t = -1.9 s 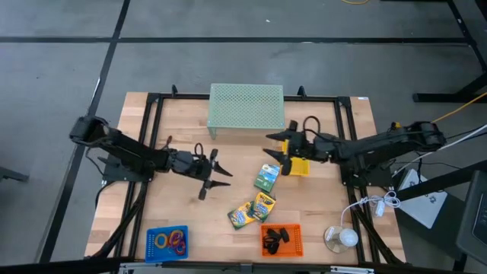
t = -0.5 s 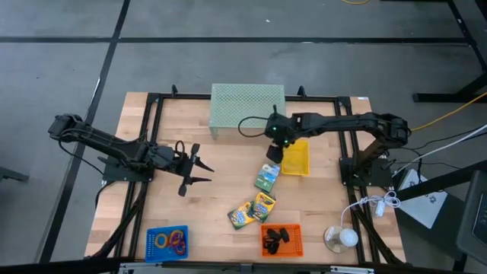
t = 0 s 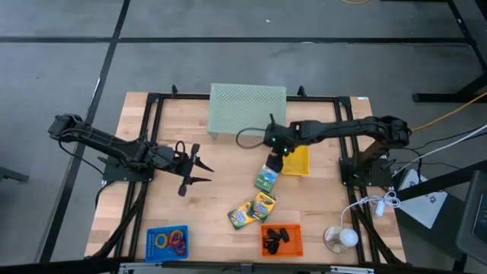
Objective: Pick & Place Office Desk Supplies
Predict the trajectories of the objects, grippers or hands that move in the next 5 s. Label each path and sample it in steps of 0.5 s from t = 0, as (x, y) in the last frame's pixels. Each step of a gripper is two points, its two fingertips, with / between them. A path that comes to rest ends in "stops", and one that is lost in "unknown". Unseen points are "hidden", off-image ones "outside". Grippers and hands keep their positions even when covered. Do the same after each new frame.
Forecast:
mint green perforated shelf: (247, 110) (242, 136) stops
yellow plastic basket: (295, 157) (325, 172) (326, 182) stops
robot's right gripper: (269, 165)/(273, 156) (268, 163)/(273, 154) (264, 162)/(268, 153) (263, 165)/(267, 155) (265, 155)/(270, 144) (274, 129)/(279, 117) (277, 118)/(281, 106) (272, 110)/(276, 97) (279, 113)/(284, 102) (280, 112)/(283, 102) (272, 117)/(273, 108)

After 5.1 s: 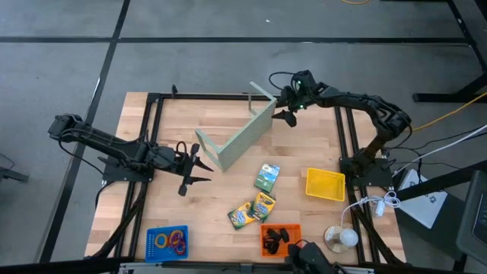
mint green perforated shelf: (240, 135) (240, 134) (240, 133) (238, 116) (237, 108) (228, 119) (221, 133) (215, 137) (215, 130) (224, 122) (227, 132)
robot's left gripper: (214, 168)/(212, 176) (214, 168)/(212, 176) (214, 168)/(212, 176) (215, 167)/(213, 175) (215, 167)/(213, 175) (215, 167)/(213, 175) (215, 168)/(213, 176) (214, 174)/(212, 182) (215, 170)/(213, 179) (221, 163)/(221, 171) (221, 149)/(222, 155)
robot's right gripper: (272, 118)/(272, 109) (269, 120)/(268, 111) (268, 121)/(267, 114) (268, 118)/(267, 114) (266, 118)/(266, 117) (258, 130)/(257, 130) (253, 132)/(253, 132) (248, 134)/(247, 133) (243, 131)/(243, 131) (252, 121)/(252, 122) (256, 124)/(256, 124)

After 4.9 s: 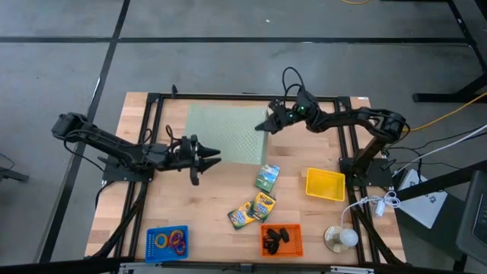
mint green perforated shelf: (226, 134) (230, 126) (232, 126) (238, 117) (240, 116) (241, 115) (241, 115) (241, 114) (240, 114) (239, 113) (230, 118)
robot's left gripper: (221, 149)/(222, 155) (220, 146)/(220, 151) (220, 146)/(220, 151) (220, 146)/(220, 151) (220, 145)/(220, 151) (220, 145)/(220, 151) (220, 145)/(220, 151) (220, 145)/(220, 151) (220, 149)/(220, 155) (218, 153)/(216, 160) (218, 175)/(215, 183)
robot's right gripper: (255, 127)/(255, 128) (260, 120)/(259, 120) (262, 122)/(262, 123) (268, 113)/(269, 114) (273, 115)/(274, 118) (275, 102)/(275, 106) (275, 101)/(276, 105) (276, 105)/(277, 109) (277, 106)/(276, 109) (272, 108)/(269, 103) (262, 127)/(262, 121)

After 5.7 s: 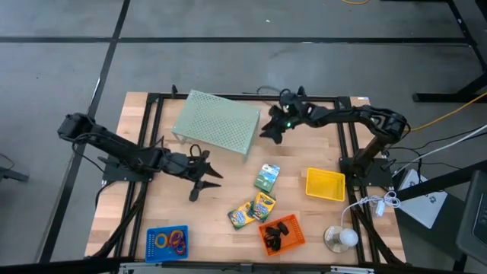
mint green perforated shelf: (217, 123) (217, 123) (217, 123) (217, 123) (219, 116) (220, 113) stops
robot's left gripper: (224, 177)/(222, 184) (228, 163)/(227, 170) (230, 167)/(230, 167) (241, 155)/(241, 155) (247, 143)/(247, 143) (246, 132)/(246, 132) (249, 158)/(249, 158) (220, 170)/(220, 170) (201, 182)/(201, 182) stops
robot's right gripper: (260, 135)/(262, 129) (262, 141)/(265, 136) (268, 139)/(268, 138) (269, 139)/(269, 139) (269, 140)/(269, 140) (269, 140)/(269, 140) (268, 143)/(268, 143) (269, 144)/(269, 143) (282, 160)/(282, 160) stops

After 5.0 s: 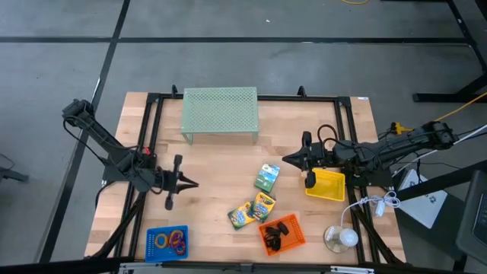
robot's left gripper: (199, 184)/(198, 185) (198, 186)/(198, 187) (203, 176)/(203, 176) (198, 164)/(198, 164) (198, 166)/(198, 167) (194, 188)/(194, 189) (188, 199)/(188, 199) (191, 200)/(191, 200) (193, 199)/(193, 199) (199, 197)/(199, 198) (216, 189)/(216, 190)
robot's right gripper: (282, 159)/(282, 159) (282, 159)/(282, 159) (282, 159)/(282, 159) (282, 159)/(282, 159) (282, 159)/(282, 159) (282, 159)/(282, 159) (282, 159)/(282, 158) (282, 159)/(282, 158) (282, 158)/(282, 157) (283, 156)/(283, 155) (281, 149)/(281, 148)

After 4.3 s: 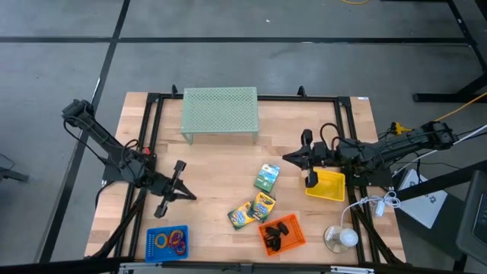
green and blue small box: (267, 177) (267, 177) (267, 177) (267, 177) (267, 177) (267, 178) (266, 178) (266, 176) (261, 169) (259, 163) (272, 170)
robot's left gripper: (195, 199)/(195, 199) (210, 183)/(210, 183) (211, 185)/(210, 189) (208, 175)/(208, 181) (207, 173)/(207, 179) (207, 175)/(207, 181) stops
robot's right gripper: (283, 157)/(283, 156) (282, 152)/(282, 151) (279, 146)/(280, 142) (281, 148)/(283, 145) (277, 155)/(279, 152) (269, 166)/(271, 162) (267, 167)/(269, 164) (271, 167)/(272, 166) (262, 158)/(262, 158) (262, 155)/(262, 155) (278, 155)/(278, 155)

